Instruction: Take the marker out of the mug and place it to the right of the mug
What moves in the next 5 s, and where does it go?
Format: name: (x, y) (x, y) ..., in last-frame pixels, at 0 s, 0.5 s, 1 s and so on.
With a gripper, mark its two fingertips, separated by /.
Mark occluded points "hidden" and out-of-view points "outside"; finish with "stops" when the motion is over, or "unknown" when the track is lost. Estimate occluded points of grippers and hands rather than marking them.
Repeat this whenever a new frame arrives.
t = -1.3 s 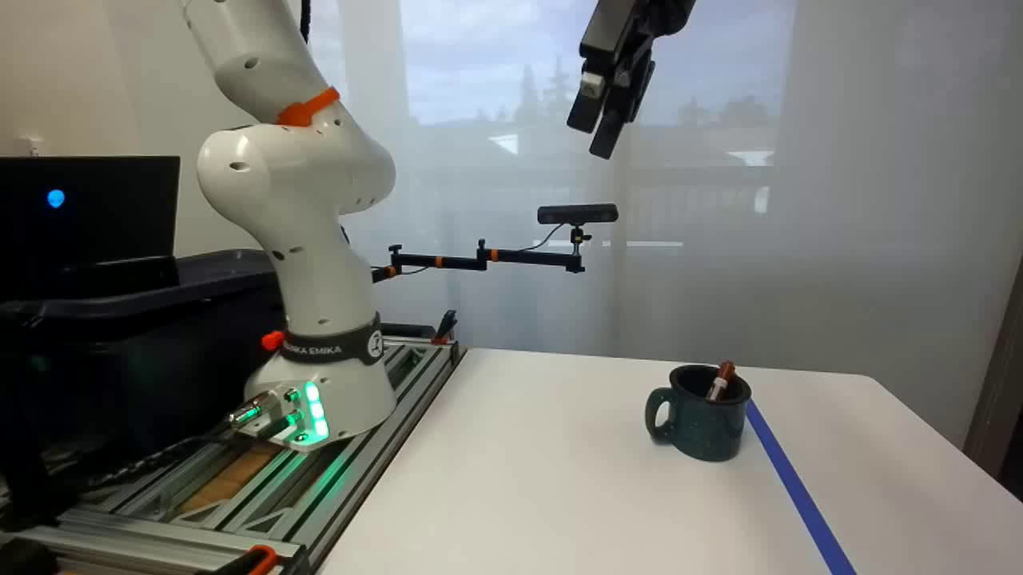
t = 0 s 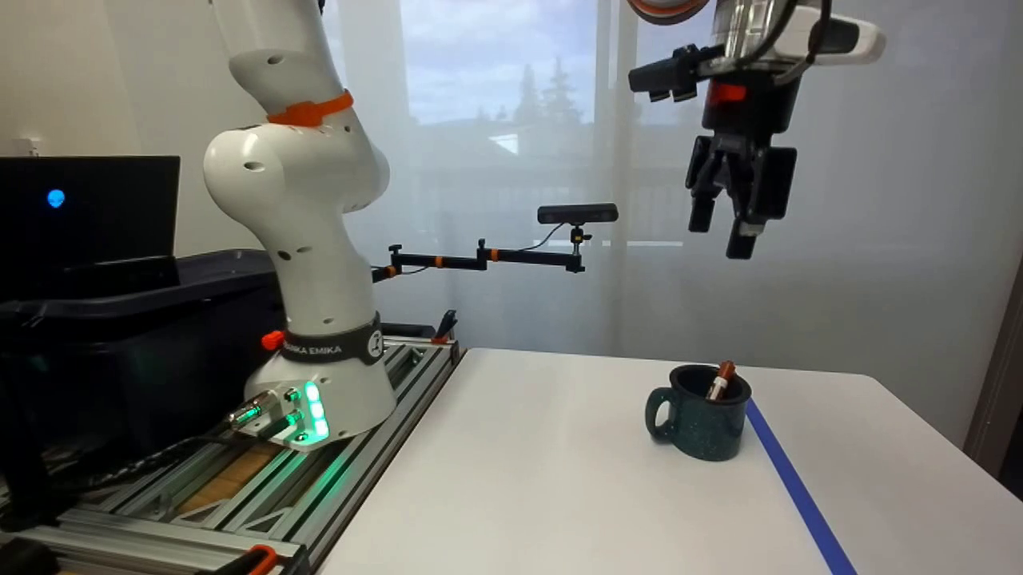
gripper: (737, 259)/(699, 235) (747, 297)/(692, 270) (752, 309)/(693, 282) (755, 336)/(695, 309) (744, 361)/(699, 338) (719, 361)/(709, 356) (722, 373)/(710, 367) (727, 385)/(708, 375) (736, 388)/(705, 374) (730, 385)/(717, 379) (737, 380)/(724, 374)

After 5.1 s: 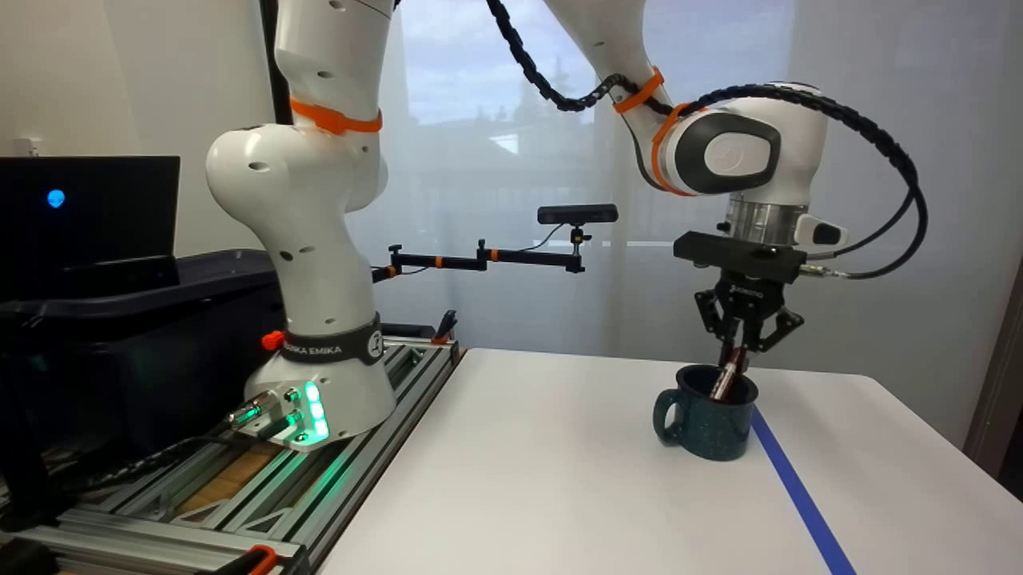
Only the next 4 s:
brown Expo marker: (721, 388) (731, 352) (721, 367) (691, 436) (686, 476) (704, 494) (725, 510) (748, 534) (784, 566)
gripper: (741, 371)/(728, 366) (751, 337)/(737, 332) (750, 342)/(736, 336) (716, 429)/(705, 418) (716, 471)/(706, 459) (733, 495)/(722, 483) (757, 506)/(742, 491) (804, 490)/(753, 448) (800, 409)/(752, 368)

